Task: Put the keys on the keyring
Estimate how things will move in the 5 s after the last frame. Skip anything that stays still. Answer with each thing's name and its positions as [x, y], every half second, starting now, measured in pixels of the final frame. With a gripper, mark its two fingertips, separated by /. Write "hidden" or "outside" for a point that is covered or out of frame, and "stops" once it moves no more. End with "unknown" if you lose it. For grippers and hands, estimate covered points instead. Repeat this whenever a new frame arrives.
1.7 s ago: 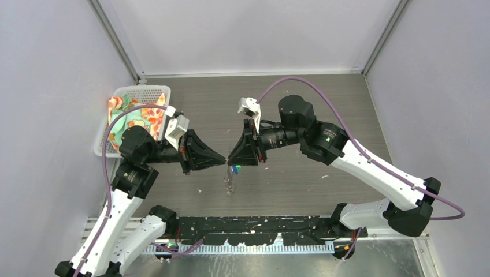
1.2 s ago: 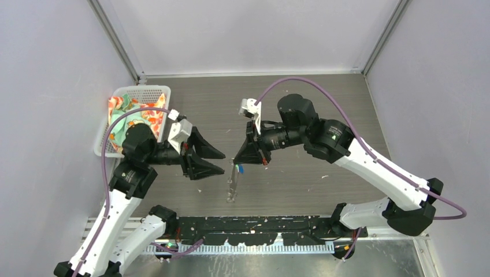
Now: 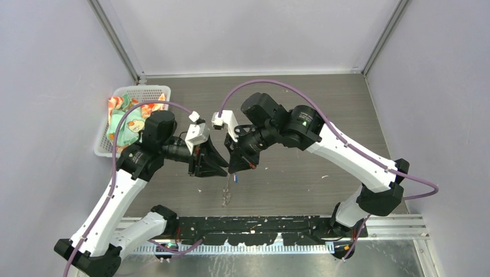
large flat metal keyring: [227, 187] [231, 181] [238, 171] [239, 168] [238, 170] [236, 171] [234, 171] [234, 173] [233, 178] [235, 178] [237, 179]
key with blue tag: [236, 178] [237, 181] [240, 168] [240, 163] [237, 163] [235, 164] hidden hidden [239, 171] stops
robot's left gripper: [229, 167]/[228, 173] [229, 171]/[229, 171] [231, 163]/[231, 163] [232, 156]/[232, 157] [232, 157]/[232, 158] [231, 158]/[231, 159] [231, 158]/[231, 159] [230, 160]/[230, 160] [230, 160]/[230, 160] [231, 156]/[229, 168] [232, 163]/[231, 167]
robot's right gripper: [230, 171]/[230, 171] [230, 171]/[230, 171] [244, 170]/[248, 157] [237, 164]/[242, 153] [238, 158]/[238, 158] [236, 164]/[237, 162] [234, 167]/[234, 166] [241, 163]/[243, 148] [231, 161]/[231, 157] [235, 162]/[235, 162] [235, 165]/[235, 165]

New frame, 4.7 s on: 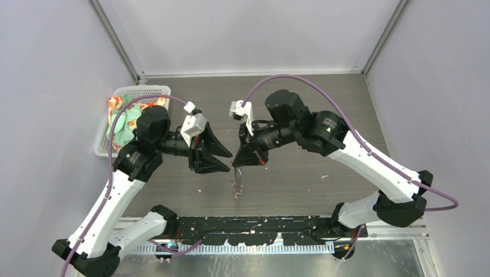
large flat metal keyring: [237, 179] [236, 179] [236, 179] [236, 175] [238, 163] [239, 156] [239, 158] [239, 160] [240, 162] [240, 158] [233, 159]
key with blue tag: [240, 171] [240, 172] [240, 173] [240, 170] [242, 162] [243, 155] [242, 155] [241, 155] [240, 155] hidden [245, 157]
robot's left gripper: [232, 157]/[230, 168] [232, 165]/[231, 170] [231, 167]/[231, 168] [232, 168]/[232, 168] [236, 152]/[236, 152] [236, 145]/[236, 146] stops
robot's right gripper: [234, 163]/[234, 163] [234, 164]/[234, 164] [232, 165]/[232, 165] [229, 166]/[231, 158] [248, 155]/[251, 145] [243, 146]/[245, 141] [242, 147]/[242, 147] [240, 153]/[240, 152] [240, 160]/[246, 139] [238, 156]/[240, 149] [241, 153]/[241, 152]

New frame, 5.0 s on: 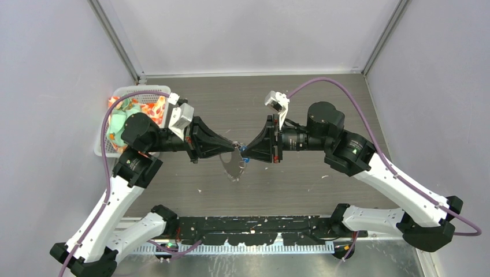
large flat metal keyring: [232, 159] [232, 162] [236, 160] [243, 163] [238, 165] [231, 165] [244, 168] [244, 173] [233, 177] [235, 175] [236, 169]
key with blue tag: [245, 157] [245, 157] [240, 155] [243, 155] [241, 159] [241, 158] [246, 166] [243, 170] [243, 169] [241, 173] [241, 167]
robot's left gripper: [234, 146]/[234, 147] [234, 146]/[234, 147] [234, 147]/[234, 147] [234, 148]/[234, 149] [234, 148]/[234, 149] [234, 148]/[234, 150] [236, 150]/[234, 165] [236, 159]/[234, 166] [235, 162]/[234, 168] [235, 162]/[234, 166] [236, 160]/[236, 161]
robot's right gripper: [242, 153]/[242, 152] [241, 157]/[242, 155] [249, 155]/[254, 132] [238, 147]/[239, 143] [238, 149]/[238, 145] [237, 148]/[237, 148] [243, 158]/[243, 158] [240, 161]/[240, 161] [238, 161]/[238, 161] [237, 163]/[237, 163] [233, 166]/[235, 156]

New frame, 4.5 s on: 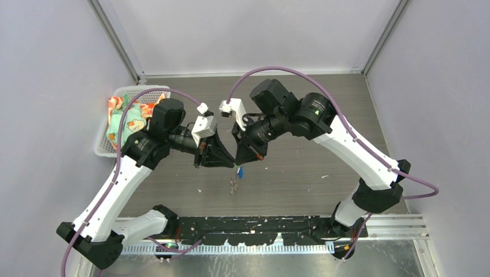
large flat metal keyring: [235, 174] [236, 168] [236, 162] [237, 155] [232, 168] [235, 161] [236, 160] [240, 160] [244, 158] [248, 171] [250, 174]
key with blue tag: [240, 173] [241, 167] [241, 160] [242, 154] [246, 157] [242, 156] [240, 156] [239, 158] [241, 164] [240, 171] [241, 174]
robot's left gripper: [235, 162]/[234, 165] [236, 160]/[236, 160] [238, 147]/[238, 147] [237, 140]/[237, 141] [235, 142]/[235, 143] [235, 143]/[235, 143] [235, 143]/[235, 143] [235, 143]/[235, 144] [237, 146]/[237, 153] [237, 156]/[236, 162] [237, 161]/[237, 162]
robot's right gripper: [236, 163]/[236, 163] [234, 166]/[237, 155] [255, 159]/[260, 142] [242, 151]/[244, 144] [242, 150]/[243, 149] [236, 155]/[237, 153] [244, 154]/[248, 140] [238, 146]/[239, 142] [239, 149]/[239, 149] [239, 159]/[239, 159] [239, 163]/[239, 163]

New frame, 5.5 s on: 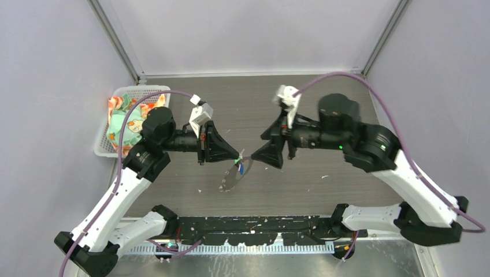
large flat metal keyring: [236, 174] [235, 151] [241, 155] [237, 158] [234, 155] [241, 158] [235, 157] [237, 158] [235, 166] [234, 176] [254, 175]
key with blue tag: [242, 168] [240, 148] [236, 150] [234, 151] [237, 154] [237, 153] [240, 154] [237, 155] hidden hidden hidden
robot's left gripper: [238, 154]/[238, 155] [234, 135]/[235, 135] [232, 135]/[233, 135] [233, 136]/[233, 136] [233, 137]/[233, 137] [233, 137]/[233, 137] [233, 139]/[233, 139] [233, 144]/[233, 144] [231, 139]/[231, 139] [225, 118]/[225, 118] [206, 122]/[219, 127]
robot's right gripper: [251, 155]/[259, 137] [242, 161]/[249, 149] [236, 153]/[239, 147] [237, 150]/[239, 147] [236, 148]/[236, 147] [236, 145]/[236, 145] [243, 145]/[243, 145] [239, 149]/[239, 149] [244, 154]/[256, 138] [240, 157]/[258, 142] [248, 172]/[265, 159]

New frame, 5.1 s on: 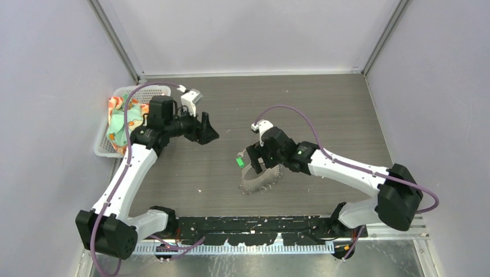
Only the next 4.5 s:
large flat metal keyring: [260, 175] [260, 175] [260, 175] [260, 175] [258, 175] [245, 180] [233, 184] stops
robot's left gripper: [206, 129]/[218, 135] [204, 138]/[215, 146] [206, 142]/[216, 149] [207, 142]/[216, 149] [206, 143]/[215, 150] [220, 163]/[222, 178] [231, 169]/[230, 184] [235, 174]/[234, 182] [235, 174]/[234, 180] [233, 177]/[233, 178]
robot's right gripper: [253, 166]/[269, 155] [239, 193]/[247, 183] [241, 190]/[245, 179] [242, 187]/[243, 184] [242, 184]/[242, 184] [241, 174]/[241, 174] [238, 178]/[238, 178] [238, 180]/[238, 180] stops

